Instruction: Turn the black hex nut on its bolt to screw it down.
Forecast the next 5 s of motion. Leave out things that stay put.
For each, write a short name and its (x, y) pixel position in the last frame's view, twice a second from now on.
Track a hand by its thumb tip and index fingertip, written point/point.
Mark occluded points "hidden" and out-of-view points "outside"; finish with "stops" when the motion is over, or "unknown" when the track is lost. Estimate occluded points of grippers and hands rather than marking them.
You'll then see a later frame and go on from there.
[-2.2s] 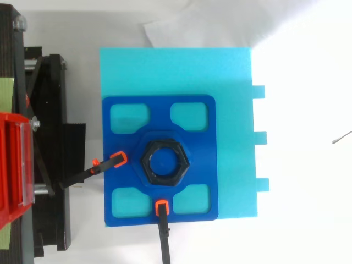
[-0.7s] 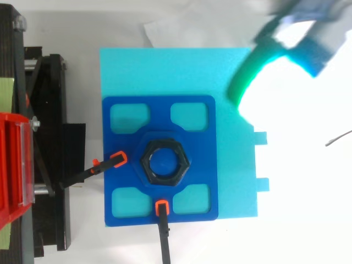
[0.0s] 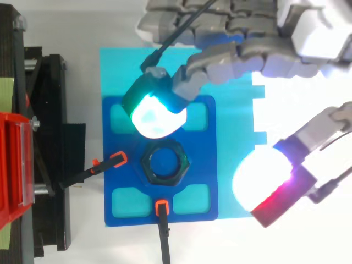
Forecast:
five-fingered robot hand: (247, 194)/(151, 125) (222, 206)/(142, 140) (196, 219)/(132, 155) (173, 230)/(124, 169) (162, 238)/(113, 178) (153, 247)/(104, 187) (154, 251)/(109, 197) (154, 253)/(113, 199) (158, 247)/(119, 193) (162, 235)/(124, 182) (166, 215)/(128, 164)

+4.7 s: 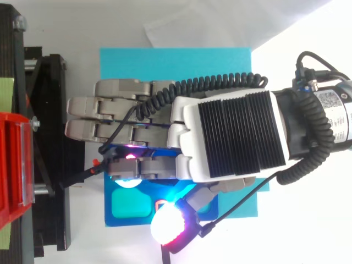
five-fingered robot hand: (163, 229)/(126, 177) (168, 205)/(129, 155) (166, 202)/(123, 151) (162, 214)/(115, 160) (162, 226)/(118, 172) (162, 239)/(122, 184) (163, 246)/(125, 191) (166, 230)/(126, 177) (168, 213)/(127, 162) (169, 204)/(125, 153) (165, 222)/(118, 169)

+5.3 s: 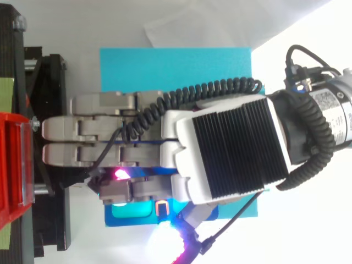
five-fingered robot hand: (161, 248)/(114, 193) (164, 256)/(122, 202) (164, 247)/(125, 192) (164, 235)/(127, 181) (168, 210)/(130, 158) (169, 213)/(128, 158) (164, 240)/(121, 183) (162, 256)/(121, 202) (162, 258)/(121, 206) (163, 258)/(123, 206) (165, 255)/(127, 203)

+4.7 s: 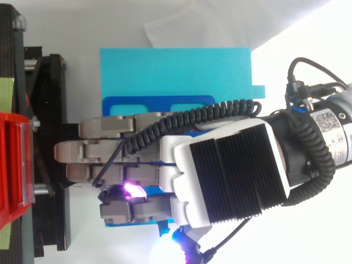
five-fingered robot hand: (163, 257)/(124, 206) (167, 253)/(129, 201) (167, 244)/(129, 193) (168, 236)/(129, 184) (169, 227)/(129, 176) (176, 211)/(134, 162) (174, 222)/(131, 171) (168, 242)/(122, 193) (166, 252)/(122, 204) (166, 248)/(125, 199) (167, 243)/(127, 194)

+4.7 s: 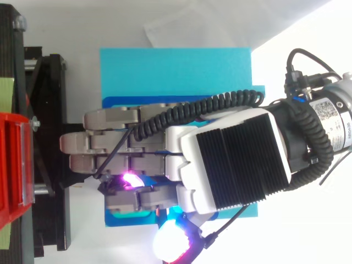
five-fingered robot hand: (167, 245)/(127, 194) (167, 243)/(127, 194) (168, 241)/(127, 194) (168, 239)/(127, 192) (169, 235)/(128, 187) (171, 222)/(129, 174) (176, 202)/(133, 153) (180, 200)/(135, 149) (177, 221)/(131, 170) (168, 230)/(122, 185) (159, 240)/(113, 199)

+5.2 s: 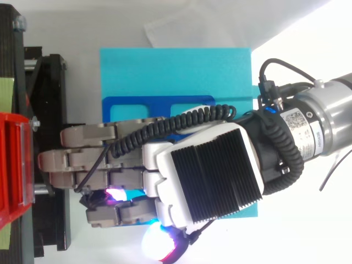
five-fingered robot hand: (156, 244)/(110, 205) (173, 252)/(116, 208) (179, 243)/(119, 199) (181, 231)/(120, 188) (184, 218)/(122, 176) (182, 198)/(123, 168) (192, 201)/(128, 165) (193, 193)/(131, 163) (192, 184)/(133, 160) (193, 181)/(134, 157) (193, 179)/(135, 154)

